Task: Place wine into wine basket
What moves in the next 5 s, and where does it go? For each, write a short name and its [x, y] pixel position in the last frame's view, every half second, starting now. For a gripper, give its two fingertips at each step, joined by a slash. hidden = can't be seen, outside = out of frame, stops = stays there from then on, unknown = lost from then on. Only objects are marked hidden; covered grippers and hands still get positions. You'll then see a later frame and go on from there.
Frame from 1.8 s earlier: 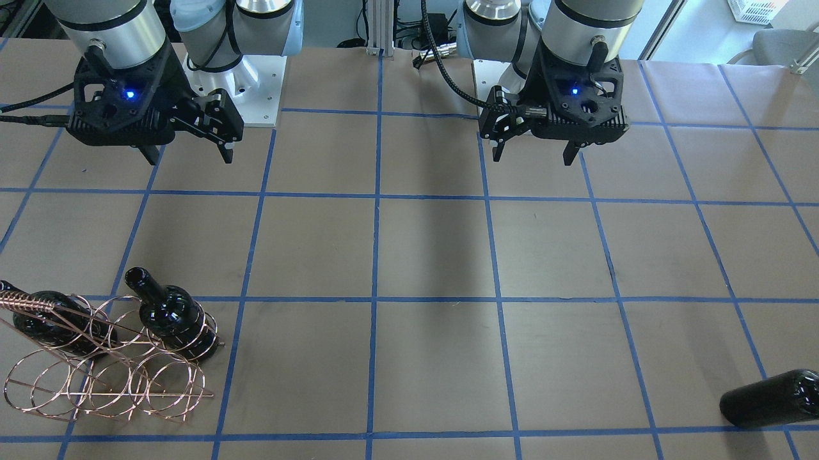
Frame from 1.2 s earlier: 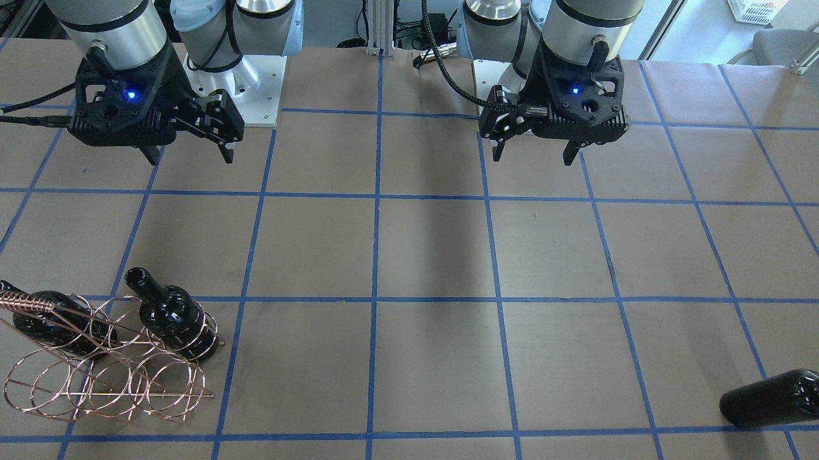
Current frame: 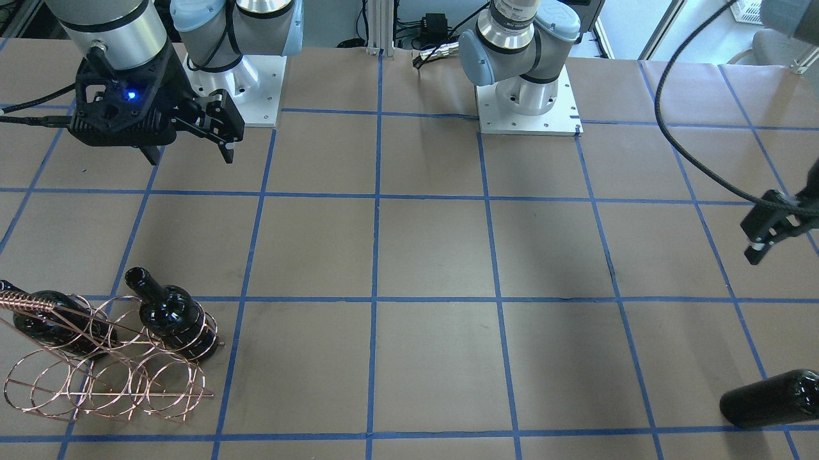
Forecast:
robot's left gripper: [818, 255]/[749, 257] outside/[812, 321] outside/[817, 352] outside outside outside outside outside outside outside outside

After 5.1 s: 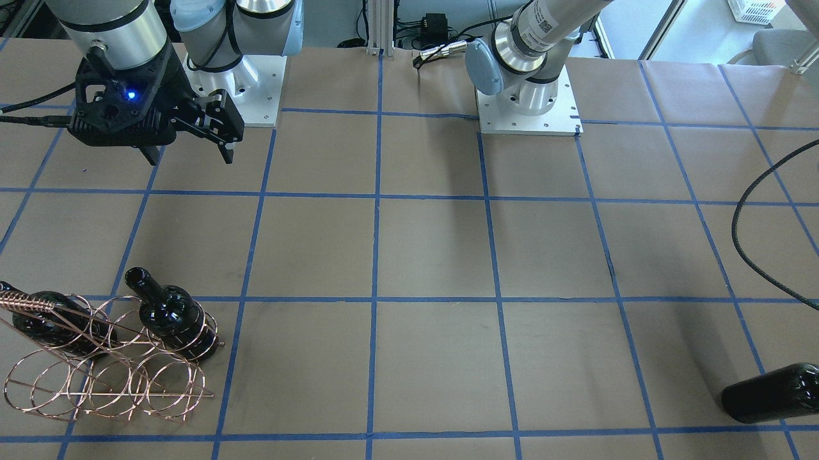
dark wine bottle: [786, 391] [719, 360] [634, 323] [531, 278] [491, 256] [485, 261] [481, 264] stops
robot's left gripper: outside outside/[805, 359] [681, 308]/[658, 313] [566, 248]/[546, 256] [520, 228]/[503, 237] [510, 231]/[495, 242] [512, 237]/[496, 248] [511, 241]/[495, 252] stops

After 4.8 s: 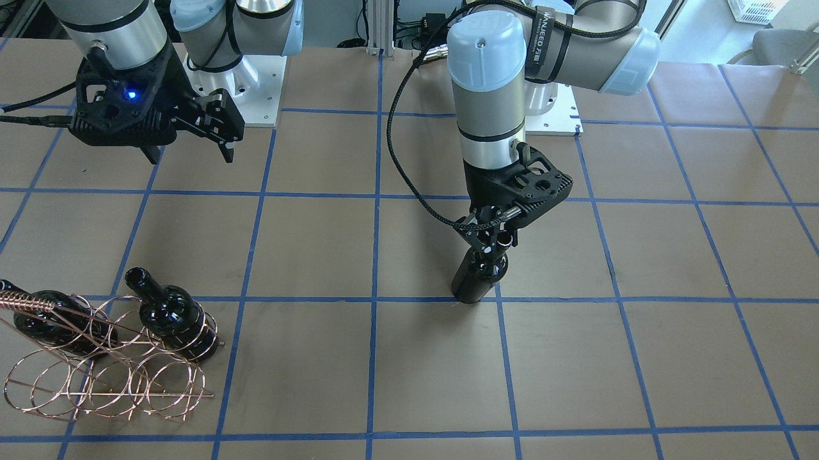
robot's left gripper: [510, 246]/[494, 257] [518, 230]/[481, 257] [539, 209]/[484, 231] [682, 191]/[621, 198] [786, 172]/[728, 173] [805, 169]/[749, 171] [804, 169]/[748, 171] stops
robot's right gripper: [229, 159]/[161, 161] [229, 159]/[161, 161] [230, 161]/[162, 162] [231, 176]/[160, 181] [288, 172]/[217, 181] [403, 165]/[337, 172] [472, 184]/[407, 188] [495, 202]/[431, 207] [525, 210]/[465, 217] [525, 219]/[471, 224] [525, 223]/[476, 229]

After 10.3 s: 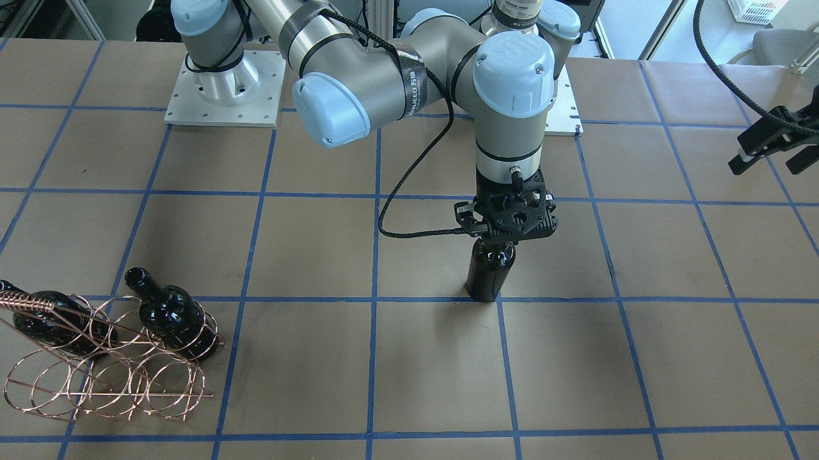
dark wine bottle: [491, 263] [477, 258] [463, 253] [431, 249] [343, 247] [276, 236] [226, 218] [175, 199] [125, 195] [100, 215] [87, 245]
robot's left gripper: [788, 169]/[735, 170] [788, 169]/[735, 170] [788, 169]/[735, 170] [779, 166]/[725, 168] [694, 158]/[636, 164] [575, 169]/[510, 170] [562, 172]/[497, 172] [581, 171]/[517, 172] [591, 172]/[526, 172] stops
robot's right gripper: [516, 239]/[489, 243] [512, 240]/[492, 243] [492, 237]/[472, 240] [448, 226]/[427, 230] [360, 228]/[337, 233] [282, 212]/[258, 217] [229, 189]/[204, 195] [167, 170]/[141, 177] [104, 159]/[76, 167] [63, 173]/[33, 181] [49, 207]/[17, 216]

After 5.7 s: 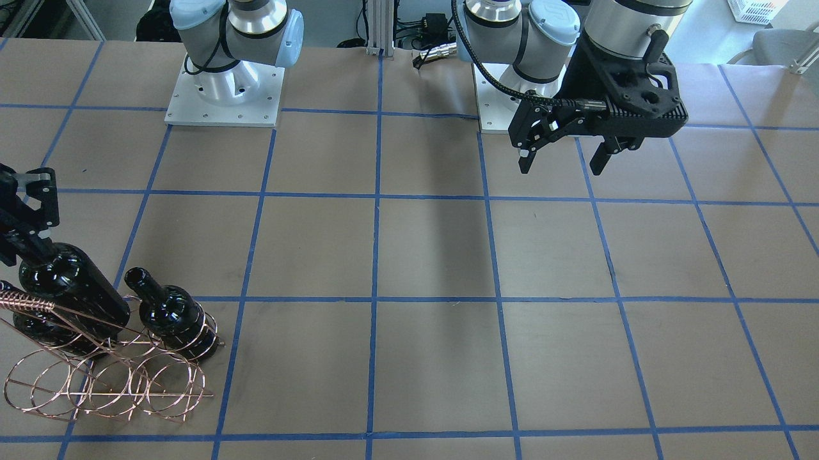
dark wine bottle: [69, 286] [78, 294] [87, 302] [91, 304] [95, 308] [101, 311] [106, 313] stops
robot's right gripper: [45, 250]/[13, 259] [56, 264]/[25, 274] [63, 272]/[33, 281] [70, 279]/[41, 289] [73, 288]/[45, 298] [85, 299]/[59, 309] [87, 297]/[60, 307] [89, 283]/[54, 296] [89, 269]/[48, 283] [94, 217]/[18, 235] [147, 173]/[72, 175]

